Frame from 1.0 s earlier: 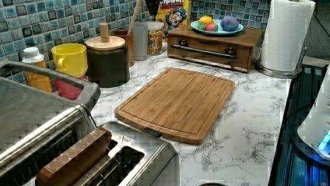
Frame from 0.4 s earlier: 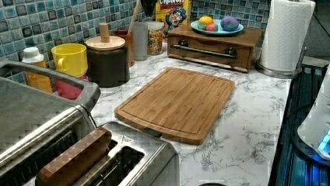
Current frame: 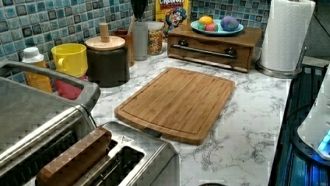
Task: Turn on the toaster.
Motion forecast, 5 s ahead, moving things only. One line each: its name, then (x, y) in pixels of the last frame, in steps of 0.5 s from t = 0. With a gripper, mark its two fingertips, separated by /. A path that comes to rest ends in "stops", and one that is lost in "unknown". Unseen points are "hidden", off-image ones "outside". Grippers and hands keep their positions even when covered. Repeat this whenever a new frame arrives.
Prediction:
black robot gripper: (139, 21)/(141, 20) (143, 41)/(145, 38) (147, 54)/(149, 52) (151, 60)/(153, 57) (155, 65)/(157, 62) (160, 89)/(162, 86) (156, 104)/(159, 101) (157, 122)/(160, 119) (156, 135)/(159, 132) (154, 135)/(157, 132) (153, 139)/(156, 136)

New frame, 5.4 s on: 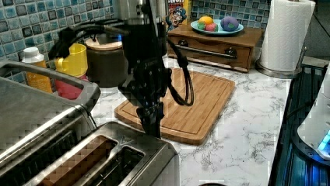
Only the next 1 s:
brown toy bread slice: (79, 171) (80, 176) (81, 179)
black robot gripper: (152, 143)/(156, 140) (150, 153)/(153, 150) (148, 159)/(152, 156)

